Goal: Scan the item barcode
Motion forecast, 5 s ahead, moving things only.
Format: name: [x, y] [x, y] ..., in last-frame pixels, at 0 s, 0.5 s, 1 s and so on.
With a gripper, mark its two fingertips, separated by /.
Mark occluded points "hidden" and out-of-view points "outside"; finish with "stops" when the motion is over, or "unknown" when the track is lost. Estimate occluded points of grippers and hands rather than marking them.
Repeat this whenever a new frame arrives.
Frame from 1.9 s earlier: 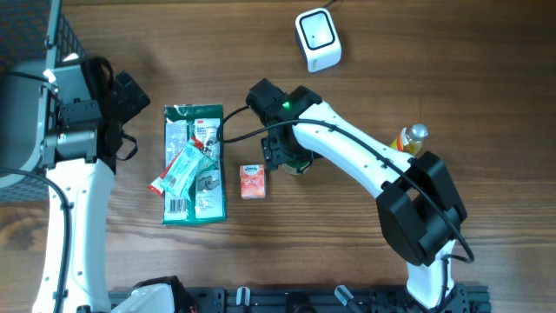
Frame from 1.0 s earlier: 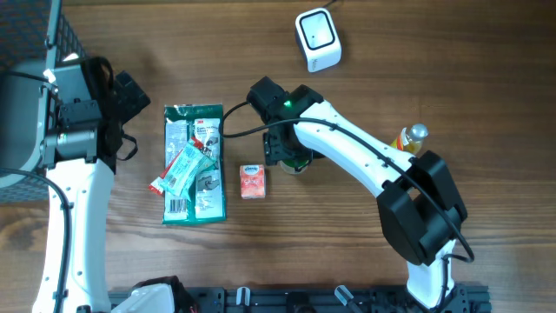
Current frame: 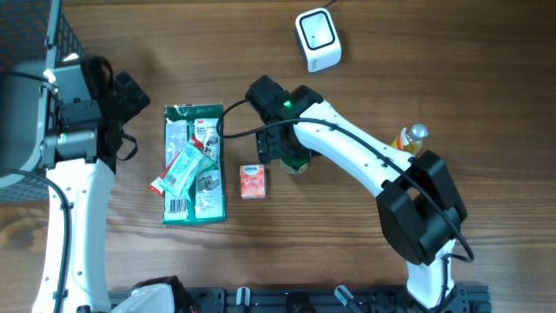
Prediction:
robot's right gripper: [270, 155]/[310, 149] [270, 155]/[310, 149] [272, 156]/[308, 150] [275, 159]/[309, 153] [278, 162]/[308, 157] [278, 162]/[308, 157] [277, 161]/[307, 156] [276, 160]/[306, 156] [277, 160]/[305, 156] [280, 160]/[302, 156] [287, 141]/[313, 143]

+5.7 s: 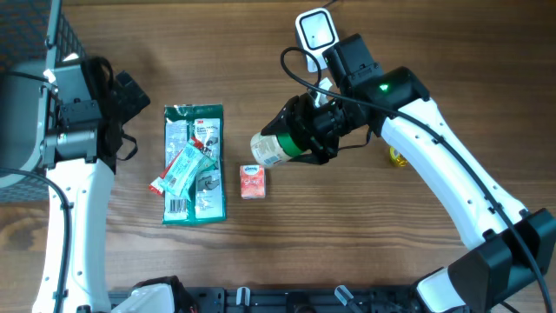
white jar with green lid: [276, 147] [289, 139] [302, 131] [313, 111] [314, 60] hidden hidden hidden [316, 8] [316, 7] hidden
robot's right gripper: [266, 135]/[286, 156] [264, 135]/[283, 158] [295, 122]/[319, 137] [300, 101]/[329, 106] [301, 43]/[331, 42] [291, 4]/[320, 1] outside [310, 11]/[333, 14] [305, 14]/[329, 16] outside [379, 58]/[411, 60]

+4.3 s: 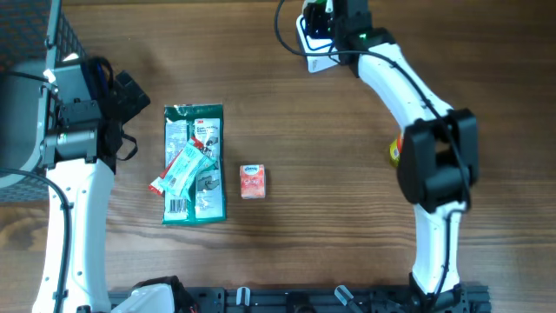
white jar with green lid: [316, 7] hidden [455, 99] [445, 125] [439, 143] [442, 143] stops
robot's right gripper: [308, 10]/[332, 10] [347, 41]/[379, 40] [432, 67]/[463, 77] [436, 123]/[461, 137] [425, 136]/[448, 149] [425, 136]/[449, 150] [432, 137]/[457, 150] [427, 137]/[458, 156] [442, 104]/[479, 126] [428, 109]/[466, 123] [399, 133]/[434, 141]

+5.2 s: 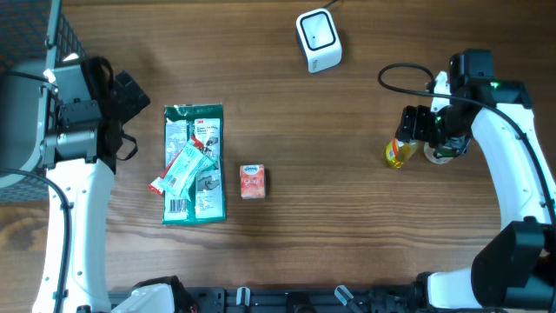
robot's right gripper: [397, 134]/[432, 143] [407, 81]/[445, 86] [289, 118]/[315, 110] [245, 157]/[275, 148] [246, 161]/[278, 153] [253, 150]/[281, 143] [267, 150]/[277, 148] [278, 154]/[278, 154] [278, 153]/[279, 153] [277, 156]/[285, 155] [266, 152]/[280, 151]

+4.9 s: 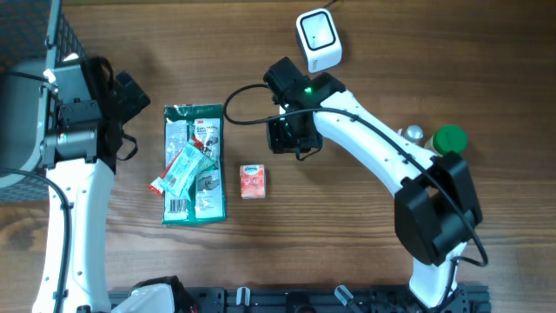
red Kleenex tissue pack: [253, 182] [253, 182] [253, 182] [253, 182] [253, 182] [254, 183] [271, 154] [292, 129] [318, 123] [318, 123] [312, 127]
robot's right gripper: [273, 150]/[284, 149] [262, 179]/[274, 178] [258, 178]/[269, 177] [255, 180]/[266, 180] [256, 182]/[265, 182] [261, 184]/[262, 184] [270, 146]/[271, 145] [308, 131]/[308, 131] [329, 125]/[329, 125] [329, 125]/[329, 125] [321, 132]/[321, 132]

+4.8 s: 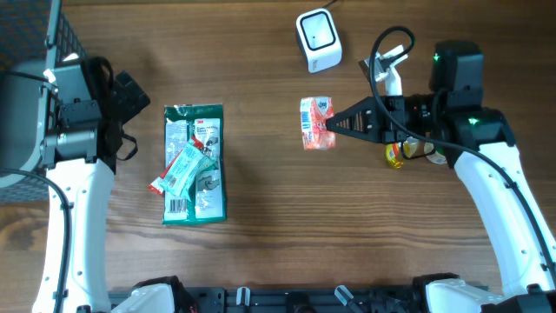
red Kleenex tissue pack: [318, 123] [302, 133] [289, 156] [290, 160] [308, 102] [322, 55] hidden hidden hidden hidden hidden
robot's right gripper: [329, 125]/[328, 125] [314, 136]/[315, 136] [299, 159]/[300, 159] [300, 161]/[301, 161] [328, 112]/[329, 112] [335, 49]/[336, 48] [323, 21]/[324, 20] [320, 21]/[320, 21] [335, 29]/[335, 29] [325, 30]/[326, 29] [330, 31]/[330, 31]

